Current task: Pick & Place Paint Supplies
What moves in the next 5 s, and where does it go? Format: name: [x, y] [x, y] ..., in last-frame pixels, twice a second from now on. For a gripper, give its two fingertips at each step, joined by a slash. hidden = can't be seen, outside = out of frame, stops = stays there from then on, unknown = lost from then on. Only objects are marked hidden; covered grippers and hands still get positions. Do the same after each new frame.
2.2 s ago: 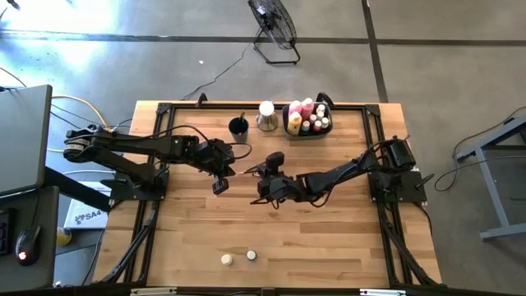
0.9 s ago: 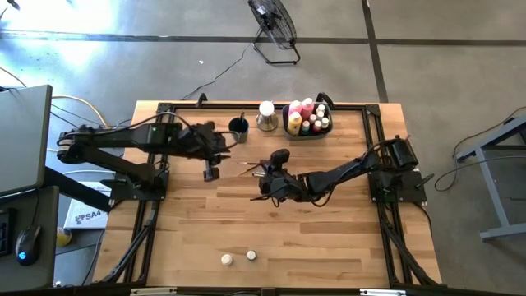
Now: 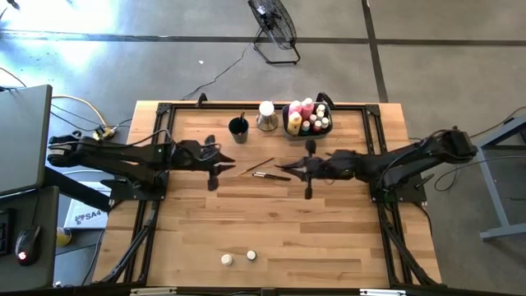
robot's left gripper: [235, 161]/[235, 165] [244, 162]/[244, 167] [253, 160]/[253, 167] [264, 159]/[264, 169] [282, 158]/[282, 169] [284, 161]/[282, 171] [286, 160]/[284, 171] [289, 162]/[288, 173] [289, 159]/[288, 169] [289, 162]/[289, 165] [289, 163]/[289, 165]

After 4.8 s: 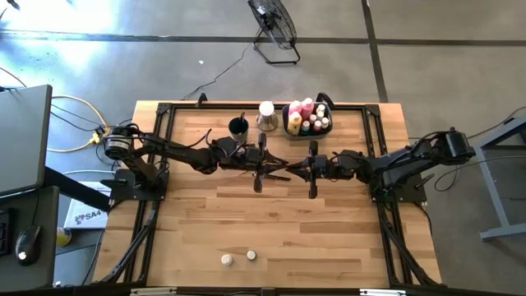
thin paintbrush: [287, 166] [284, 158] [279, 146] [254, 126] [236, 111] [239, 117] [241, 121] stops
robot's left gripper: [289, 163]/[289, 165] [289, 163]/[289, 165] [283, 146]/[283, 147] [252, 121]/[253, 122] [234, 105]/[235, 106] [239, 114]/[239, 115] [242, 120]/[243, 120] [242, 121]/[243, 122] [238, 114]/[242, 119] [237, 113]/[240, 118] [233, 109]/[235, 115]
robot's right gripper: [286, 169]/[286, 169] [286, 169]/[286, 166] [290, 170]/[291, 162] [292, 177]/[292, 169] stops

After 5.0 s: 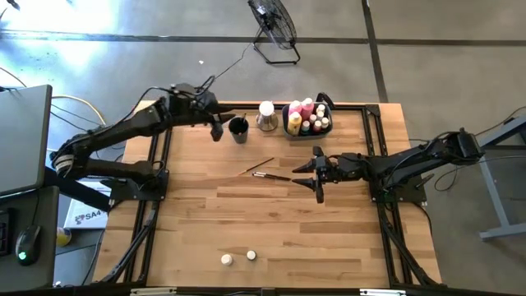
robot's left gripper: [233, 109]/[235, 115] [218, 122]/[219, 129] [206, 149]/[206, 157] [206, 171]/[204, 178] [210, 196]/[206, 203] [207, 229]/[206, 229] [210, 253]/[210, 254] [215, 271]/[215, 271] [226, 274]/[226, 274] stops

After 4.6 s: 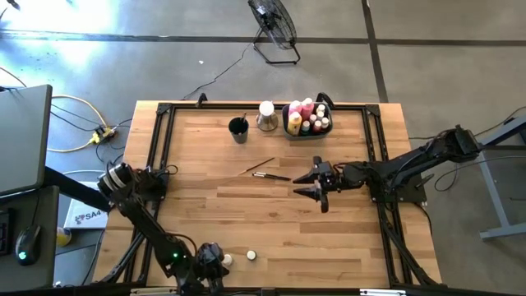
white paint bottle: [227, 260] [228, 255] [230, 251] [232, 244] [234, 235] [236, 225] [236, 214] [235, 203] [233, 194] [232, 190] [232, 190]
robot's left gripper: [230, 274]/[230, 274] [230, 270]/[230, 270] [233, 262]/[233, 262] [237, 252]/[237, 252] [239, 238]/[239, 238] [239, 231]/[239, 231] [244, 220]/[244, 220] [242, 209]/[242, 209] [237, 200]/[237, 200] [240, 208]/[240, 208] [240, 242]/[240, 242]

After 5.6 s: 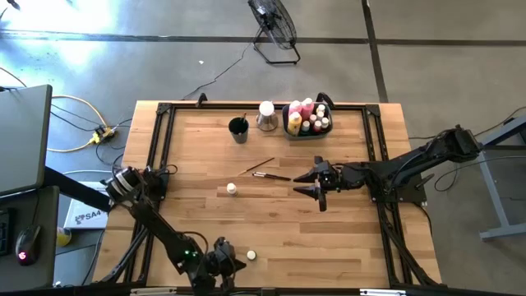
green paint bottle with white cap: [251, 256] [251, 256] [252, 252] [253, 245] [254, 231] [252, 231] hidden hidden [254, 230] stops
robot's left gripper: [246, 267]/[246, 267] [252, 268]/[252, 268] [256, 268]/[256, 268] [257, 257]/[257, 257] [257, 257]/[257, 257] [250, 244]/[250, 244] [251, 220]/[251, 220] [254, 205]/[254, 205] [255, 204]/[255, 204] [259, 208]/[259, 208] [258, 209]/[260, 210]
robot's right gripper: [294, 188]/[294, 181] [294, 190]/[294, 183] [294, 190]/[294, 183] [294, 190]/[294, 183] [294, 190]/[294, 183] [296, 197]/[295, 190] [300, 206]/[299, 198] [308, 219]/[307, 211] [312, 219]/[311, 211] [313, 223]/[312, 215] [319, 226]/[317, 218]

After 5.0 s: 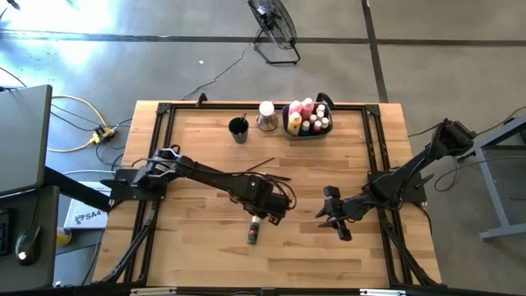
robot's left gripper: [258, 209]/[260, 210] [256, 220]/[263, 223] [254, 215]/[261, 217] [253, 216]/[260, 219] [258, 214]/[264, 217] [255, 215]/[261, 218] [250, 214]/[262, 220] [250, 215]/[264, 219] [251, 220]/[264, 225] stops

